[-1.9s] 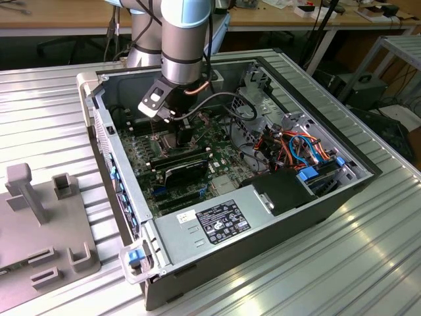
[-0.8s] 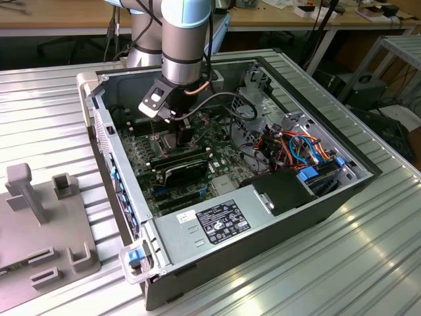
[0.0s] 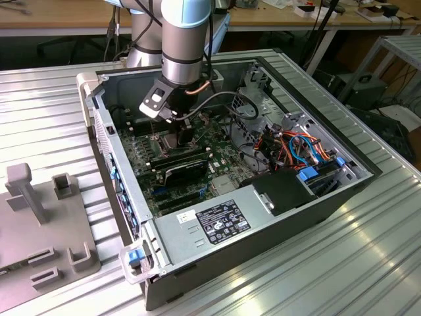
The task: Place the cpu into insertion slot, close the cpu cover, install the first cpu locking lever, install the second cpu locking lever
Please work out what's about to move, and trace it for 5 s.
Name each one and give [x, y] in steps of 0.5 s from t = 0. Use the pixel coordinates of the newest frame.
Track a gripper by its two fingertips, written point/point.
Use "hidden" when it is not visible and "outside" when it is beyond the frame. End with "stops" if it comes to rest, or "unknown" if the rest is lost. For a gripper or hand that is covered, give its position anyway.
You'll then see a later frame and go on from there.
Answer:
gripper: [181, 146]/[175, 133] [181, 146]/[175, 133] [181, 146]/[175, 133] [181, 146]/[175, 133] [182, 146]/[174, 131] [182, 145]/[174, 130] [182, 143]/[175, 128] [182, 143]/[175, 127] [180, 140]/[176, 132] [178, 135]/[178, 135] [178, 135]/[178, 135]

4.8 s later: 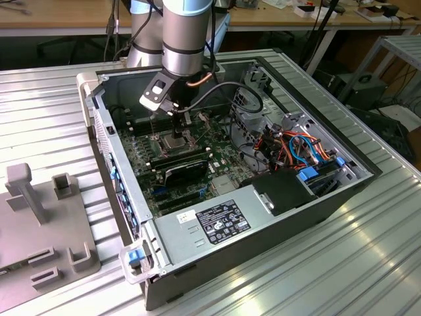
gripper: [178, 135]/[178, 135] [178, 135]/[178, 135] [178, 135]/[178, 135] [178, 134]/[178, 134] [178, 133]/[178, 133] [178, 132]/[178, 132] [179, 131]/[179, 131] [179, 129]/[179, 129] [180, 125]/[180, 125] [181, 124]/[181, 124] [186, 123]/[186, 123]

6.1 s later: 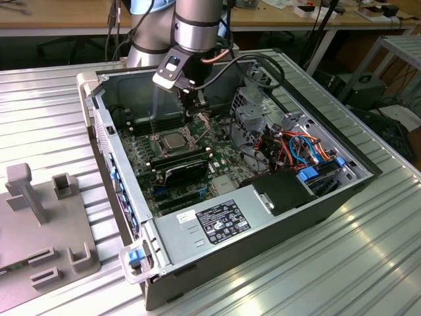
gripper: [188, 120]/[188, 120] [191, 120]/[190, 120] [193, 119]/[193, 119] [194, 119]/[194, 119] [195, 117]/[195, 117] [198, 117]/[198, 116] [202, 116]/[202, 116] stops

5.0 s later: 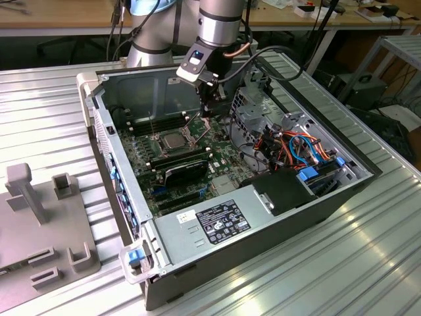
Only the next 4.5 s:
gripper: [206, 115]/[205, 115] [206, 114]/[206, 114] [212, 113]/[212, 113] [215, 114]/[215, 114] [215, 117]/[215, 117] [214, 120]/[214, 119] [212, 120]/[212, 120] stops

